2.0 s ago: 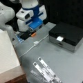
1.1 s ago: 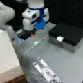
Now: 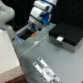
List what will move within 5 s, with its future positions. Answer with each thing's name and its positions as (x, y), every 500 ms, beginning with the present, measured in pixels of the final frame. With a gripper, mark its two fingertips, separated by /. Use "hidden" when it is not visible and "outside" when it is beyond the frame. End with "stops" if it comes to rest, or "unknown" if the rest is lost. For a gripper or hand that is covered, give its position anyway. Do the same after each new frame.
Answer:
gripper: (33, 31)/(39, 31) (26, 32)/(30, 34) (15, 32)/(20, 34) (14, 31)/(18, 34) (16, 36)/(19, 38) (13, 36)/(16, 38) (11, 36)/(14, 39) (10, 38)/(13, 39) (11, 38)/(11, 38) (11, 38)/(11, 38) (11, 38)/(12, 39)

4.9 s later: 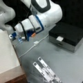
white spiral notebook: (6, 53) (6, 53) (6, 53) (6, 53) (6, 53) (6, 53) (7, 53) (12, 48) (21, 40) (28, 38) (33, 41)
gripper: (11, 38)/(12, 39) (9, 38)/(13, 40) (3, 39)/(8, 41) (3, 39)/(8, 41) (4, 40)/(8, 41) (6, 40)/(7, 41) (7, 40)/(7, 40) (14, 37)/(14, 37) (26, 29)/(26, 29) (36, 22)/(35, 23) (40, 23)/(39, 23)

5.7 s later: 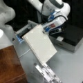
white spiral notebook: (40, 44) (40, 50) (40, 55) (41, 61) (40, 64) (41, 66) (46, 75) stops
gripper: (43, 33)/(43, 33) (43, 38)/(42, 38) (43, 43)/(43, 43) (43, 50)/(43, 50) (43, 52)/(42, 52) (42, 53)/(42, 53) (44, 53)/(40, 54) (44, 51)/(39, 52) (40, 42)/(37, 44) (36, 37)/(35, 38) (32, 36)/(36, 35)

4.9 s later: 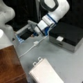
gripper: (33, 37)/(36, 36) (28, 34)/(34, 33) (24, 35)/(31, 32) (25, 35)/(32, 31) (26, 34)/(33, 29) (28, 34)/(32, 31) (30, 33)/(30, 33) (31, 36)/(31, 36) (32, 39)/(32, 39) (33, 42)/(33, 42) (33, 44)/(33, 44)

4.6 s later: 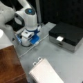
gripper: (33, 43)/(33, 43) (33, 45)/(33, 45) (33, 47)/(33, 47) (34, 48)/(34, 48) (34, 47)/(34, 47) (33, 44)/(33, 44) (31, 37)/(31, 37) (31, 36)/(31, 36) (32, 36)/(32, 36) (34, 39)/(34, 39) (35, 42)/(35, 42)

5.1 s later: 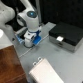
gripper: (35, 42)/(35, 42) (36, 43)/(36, 43) (36, 43)/(36, 43) (36, 44)/(36, 44) (35, 44)/(35, 44) (33, 40)/(33, 40) (32, 37)/(32, 37) (31, 36)/(32, 35) (29, 37)/(34, 33) (30, 35)/(37, 29) (36, 35)/(42, 27)

